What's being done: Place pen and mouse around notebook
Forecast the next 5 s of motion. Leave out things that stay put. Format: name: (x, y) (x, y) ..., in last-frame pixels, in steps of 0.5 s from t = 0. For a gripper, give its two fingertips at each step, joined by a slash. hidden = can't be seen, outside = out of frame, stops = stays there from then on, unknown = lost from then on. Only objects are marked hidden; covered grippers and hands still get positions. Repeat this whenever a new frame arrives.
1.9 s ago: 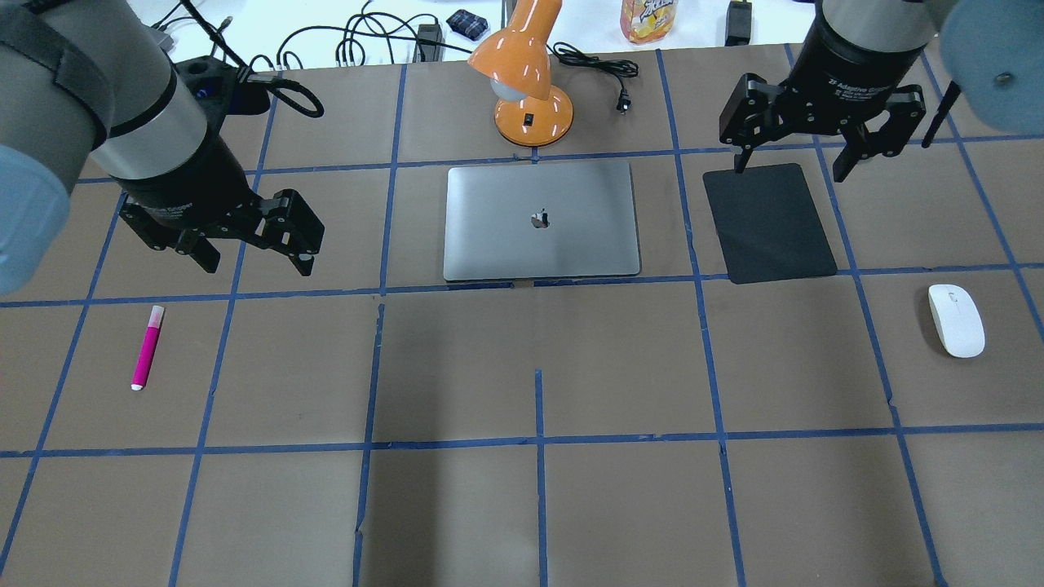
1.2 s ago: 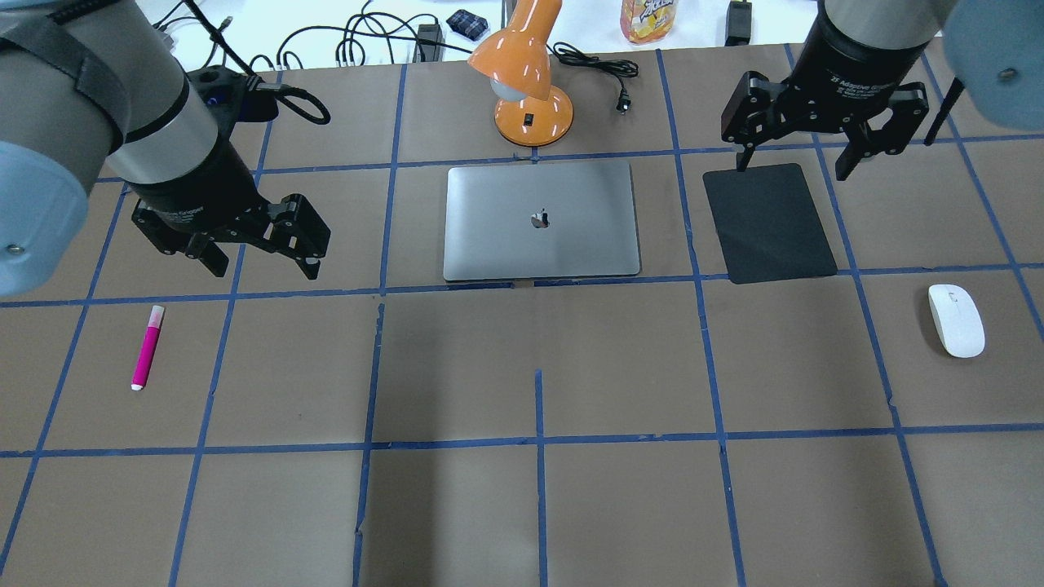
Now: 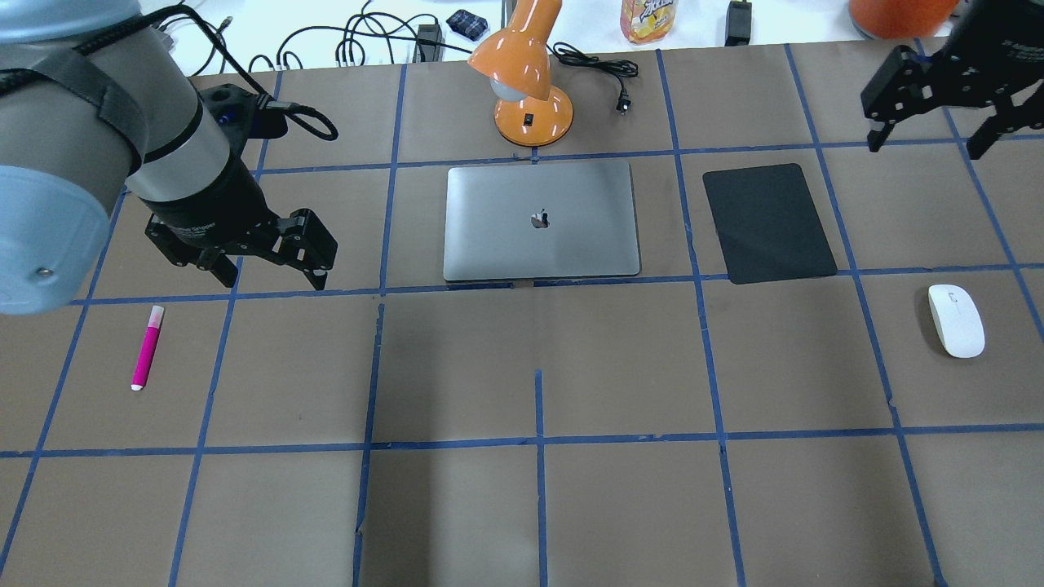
white computer mouse: (956, 320) (956, 320) (956, 320) (956, 320) (956, 320) (956, 320) (957, 320) (960, 310) (957, 281) (888, 236) (801, 193)
robot's left gripper: (239, 281)/(321, 284) (241, 296)/(321, 298) (174, 276)/(252, 273) (106, 306)/(180, 295) (79, 340)/(147, 329) (88, 353)/(150, 348) (98, 348)/(157, 347) (103, 349)/(160, 350) (116, 346)/(166, 344) (128, 347)/(163, 346) (136, 347)/(154, 347)
robot's right gripper: (873, 146)/(965, 153) (969, 172)/outside (976, 226)/outside (954, 278)/(1022, 278) (939, 302)/(1003, 303) (931, 311)/(993, 311) (930, 315)/(990, 316) (939, 316)/(980, 317) (939, 291)/(980, 290) (875, 213)/(915, 207) (780, 190)/(817, 186)

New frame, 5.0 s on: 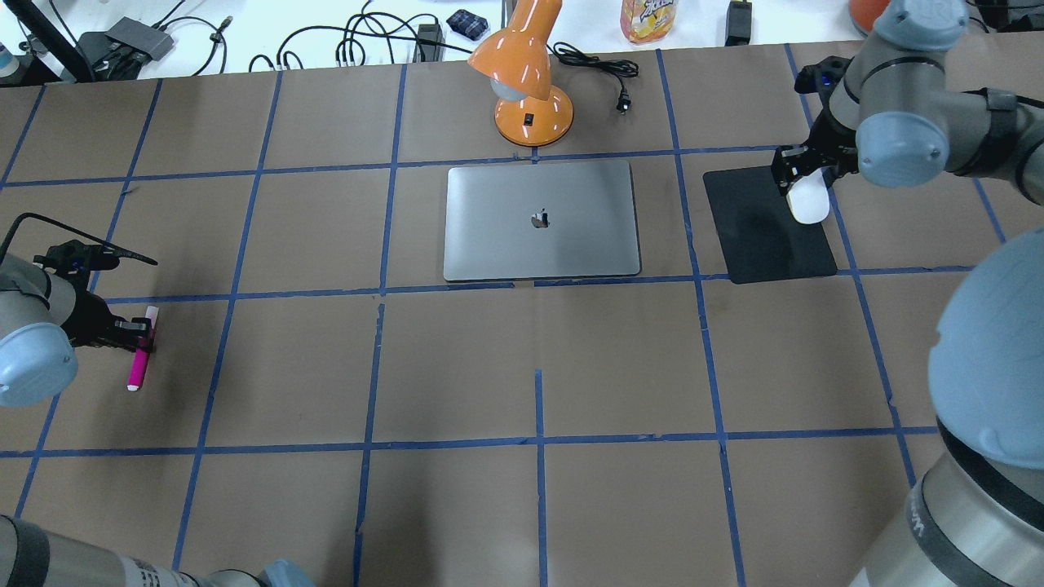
pink pen: (142, 347) (135, 352) (130, 339) (212, 319) (295, 299) (390, 304) (453, 328) (481, 341) (512, 326) (533, 321) (535, 327)
white computer mouse: (804, 191) (779, 213) stops
robot's left gripper: (135, 347)/(155, 346) (131, 351)/(140, 350) (122, 338)/(132, 335) (184, 311)/(193, 306) (288, 296)/(296, 290) (386, 308)/(392, 300) (448, 331)/(452, 322) (474, 347)/(477, 338) (511, 318)/(512, 308) (529, 326)/(530, 317) (530, 332)/(532, 322)
robot's right gripper: (786, 189)/(822, 185) (759, 212)/(795, 210) (757, 216)/(793, 215) (755, 209)/(810, 207) (784, 181)/(848, 178) (833, 155)/(912, 151) (791, 143)/(881, 144) (715, 161)/(805, 167) (714, 184)/(804, 191) (721, 187)/(811, 191) (722, 188)/(815, 191)

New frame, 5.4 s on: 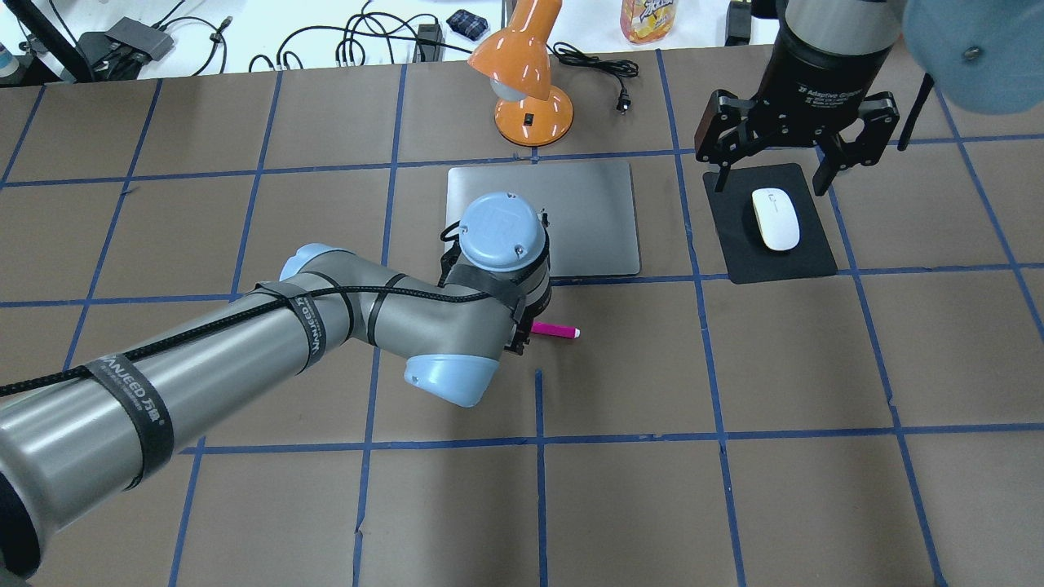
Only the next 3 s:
robot's left gripper: (523, 337)/(536, 298) (479, 324)/(516, 278) (404, 301)/(459, 270) (323, 274)/(389, 254) (249, 253)/(325, 237) (224, 261)/(305, 258) (206, 264)/(289, 263)
robot's right gripper: (720, 185)/(812, 189) (714, 162)/(804, 166) stops

